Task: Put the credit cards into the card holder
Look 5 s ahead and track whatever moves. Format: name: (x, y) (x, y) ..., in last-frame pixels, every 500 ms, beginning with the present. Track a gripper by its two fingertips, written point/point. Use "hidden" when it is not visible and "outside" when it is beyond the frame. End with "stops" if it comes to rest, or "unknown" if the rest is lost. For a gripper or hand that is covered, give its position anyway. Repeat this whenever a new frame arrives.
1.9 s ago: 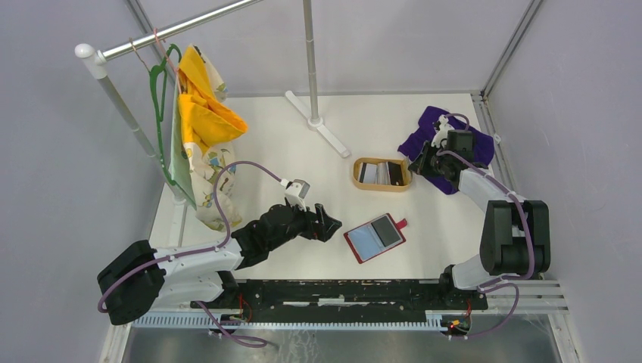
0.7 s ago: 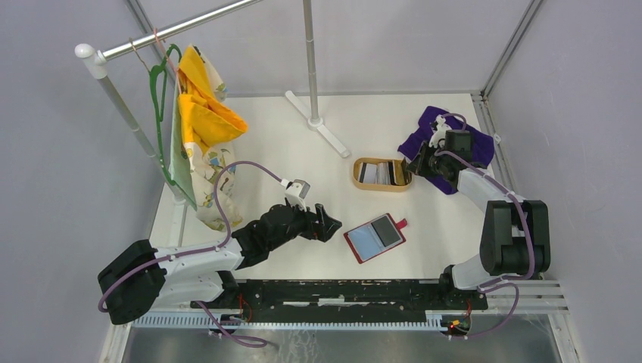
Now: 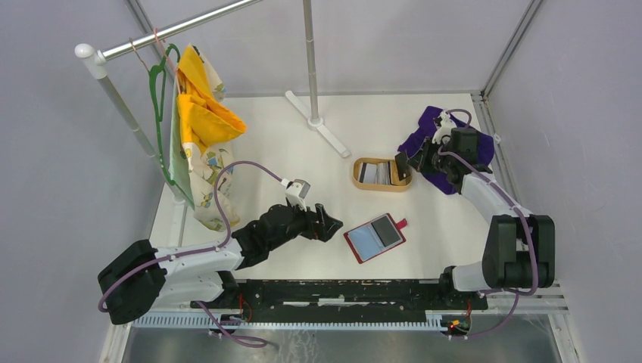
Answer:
black credit card: (402, 165) (388, 170) (371, 183) (354, 197) (350, 201) (350, 216) (352, 223) (367, 217) (376, 220) (380, 226) (383, 230)
robot's left gripper: (321, 216)/(341, 222) (331, 215)/(347, 223) (335, 211)/(350, 216) (342, 202)/(352, 207) (351, 205)/(351, 205) (349, 221)/(349, 221) (354, 229)/(354, 229) (339, 226)/(344, 232) (354, 245)/(357, 247) stops
robot's right gripper: (408, 161)/(408, 161) (395, 169)/(395, 169) (371, 183)/(371, 183) (359, 193)/(359, 193) (356, 200)/(357, 195) (363, 223)/(358, 201) (355, 219)/(355, 218) (370, 207)/(370, 207) (381, 215)/(381, 215) (384, 222)/(384, 222) (384, 224)/(384, 224)

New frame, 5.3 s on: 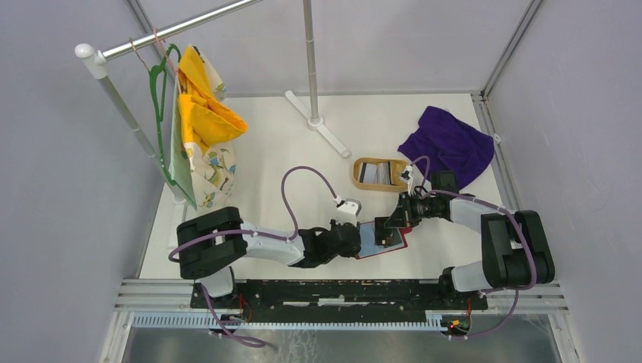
robot's left gripper: (355, 239)/(359, 241) (355, 238)/(359, 239) (355, 238)/(359, 239) (356, 238)/(359, 239) (356, 238)/(359, 239) (353, 238)/(358, 239) (368, 238)/(372, 239) (393, 239)/(397, 240) (393, 236)/(398, 237) (388, 235)/(393, 236) (382, 233)/(387, 235)

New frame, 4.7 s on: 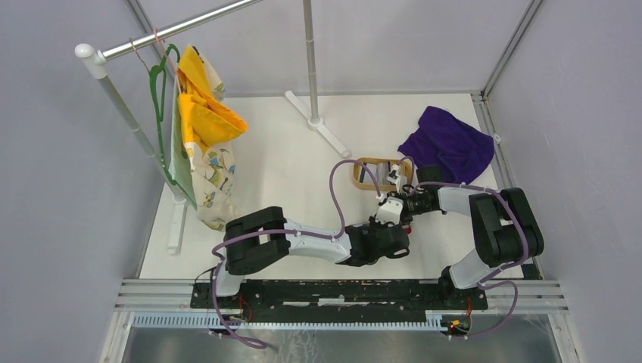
robot's left gripper: (385, 234)/(390, 235) (376, 232)/(382, 234) (368, 229)/(374, 232) (353, 235)/(357, 237) (350, 239)/(354, 241) (352, 238)/(357, 240) (353, 238)/(354, 238) (353, 239)/(357, 239) (355, 233)/(360, 233) stops
robot's right gripper: (376, 228)/(379, 227) (377, 226)/(381, 225) (380, 218)/(383, 214) (379, 226)/(379, 226) (375, 228)/(375, 228) (371, 226)/(371, 226) (375, 230)/(375, 230) stops

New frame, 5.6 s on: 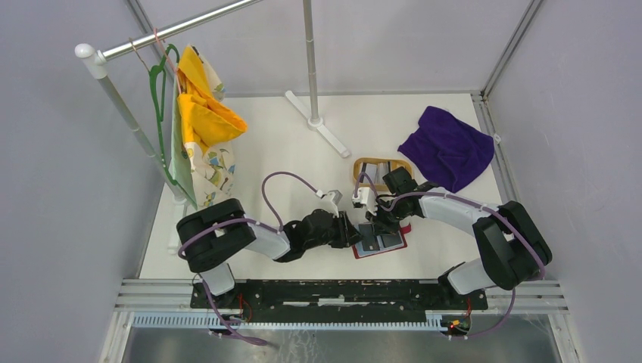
robot's left gripper: (359, 236)/(364, 237) (368, 237)/(374, 237) (390, 234)/(399, 235) (378, 228)/(386, 231) (353, 220)/(359, 223) (351, 224)/(356, 226) (338, 215)/(353, 222) (333, 219)/(349, 225) stops
robot's right gripper: (375, 232)/(375, 232) (379, 224)/(379, 220) (391, 204)/(393, 199) (392, 197)/(396, 190) (387, 227)/(387, 222) (390, 220)/(391, 215) (378, 162)/(395, 141) (388, 171)/(402, 165) (390, 176)/(404, 171) (400, 169)/(409, 167) (404, 167)/(409, 166)

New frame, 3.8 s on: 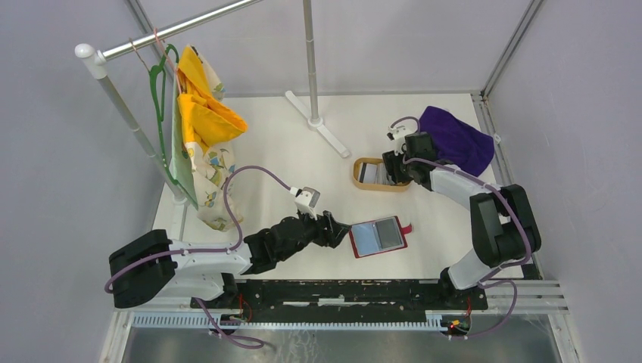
robot's right gripper: (389, 176)/(403, 171) (397, 172)/(406, 169) (403, 168)/(410, 166) (408, 168)/(411, 167) (408, 169)/(412, 168) (407, 170)/(412, 170) (413, 169)/(413, 169) stops

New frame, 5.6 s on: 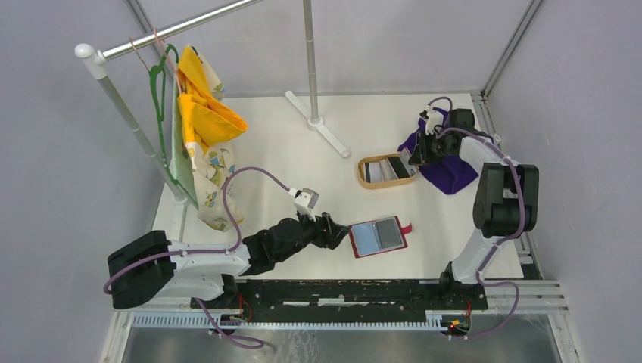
silver credit card: (407, 161) (405, 158) (389, 162) (379, 165) (376, 164) (375, 164) (371, 169) (370, 171) (374, 170) (376, 169) (370, 171)
robot's right gripper: (410, 162)/(413, 161) (409, 159)/(409, 159) (396, 161)/(396, 161) (382, 167)/(382, 167) (381, 164)/(381, 164) (383, 164)/(383, 164) (377, 169)/(378, 169) (368, 169)/(371, 169) (369, 170)/(369, 170) (377, 168)/(378, 168) (376, 167)/(378, 167)

